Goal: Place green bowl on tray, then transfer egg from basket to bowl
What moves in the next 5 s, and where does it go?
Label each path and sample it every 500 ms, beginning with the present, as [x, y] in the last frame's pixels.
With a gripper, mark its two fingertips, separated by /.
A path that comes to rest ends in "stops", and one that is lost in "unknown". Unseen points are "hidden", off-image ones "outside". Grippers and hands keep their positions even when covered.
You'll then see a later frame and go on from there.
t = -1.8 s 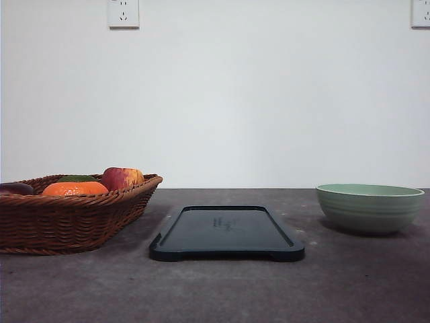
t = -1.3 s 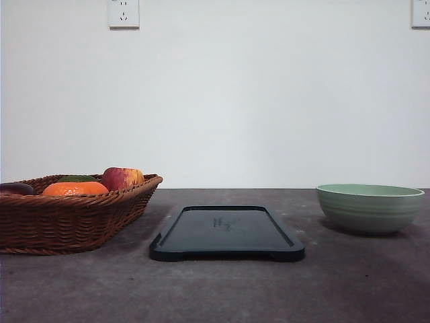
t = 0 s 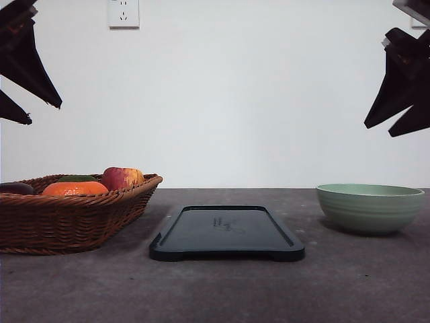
green bowl: [370, 209] [370, 209] [370, 209] [371, 205] [348, 142] [264, 163] [223, 198] [224, 206] stops
robot's left gripper: [37, 116]/[58, 104] [37, 116]/[58, 104] [37, 116]/[58, 104] [36, 116]/[58, 104] [37, 116]/[58, 104] [37, 116]/[58, 104] [37, 116]/[58, 104] [37, 116]/[58, 104] [32, 123]/[54, 111] stops
robot's right gripper: [364, 127]/[382, 135] [402, 129]/[429, 134] [410, 182]/outside [415, 206]/[415, 206] [397, 136]/[397, 136] [302, 156]/[302, 156] [256, 187]/[256, 187] [246, 193]/[262, 196] [238, 144]/[253, 148] [262, 124]/[278, 129] [326, 146]/[344, 151]

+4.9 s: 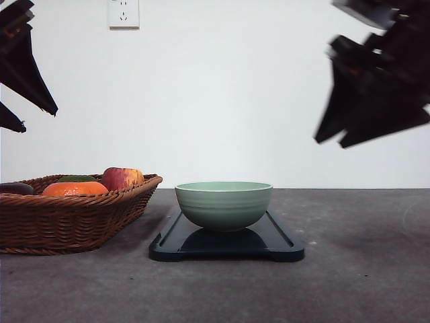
brown egg: hidden hidden hidden hidden hidden hidden hidden [147, 120] [186, 158] [219, 191] hidden
robot's left gripper: [31, 124]/[54, 112] [17, 127]/[44, 118] [51, 155]/[76, 149] [62, 189]/[89, 186] [62, 212]/[88, 209] [69, 211]/[81, 210] [70, 160]/[83, 158] [168, 109]/[178, 105] [219, 158]/[230, 156] [226, 200]/[237, 199] [229, 213]/[244, 213]
robot's right gripper: [313, 142]/[330, 146] [336, 140]/[353, 145] [337, 144]/[356, 148] [340, 148]/[359, 153] stops

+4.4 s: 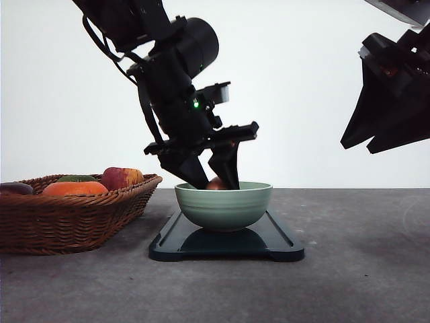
robot's left gripper: [226, 196]/[236, 195] [229, 209]/[240, 209] [225, 214]/[250, 213] [224, 162]/[247, 159] [184, 133]/[208, 128] [66, 142]/[93, 135] outside/[20, 143] [9, 146]/[9, 146] outside outside outside
robot's right gripper: [339, 147]/[358, 152] [339, 147]/[358, 152] [339, 147]/[358, 152] [339, 147]/[358, 152] [340, 147]/[359, 153] [341, 151]/[360, 156] [341, 151]/[355, 155] [342, 147]/[343, 148] stops

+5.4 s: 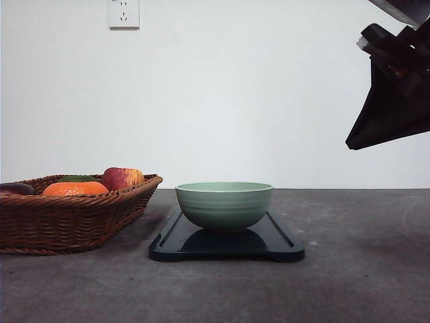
robot's right gripper: [342, 147]/[343, 147] [372, 110]/[373, 111] outside outside outside stops

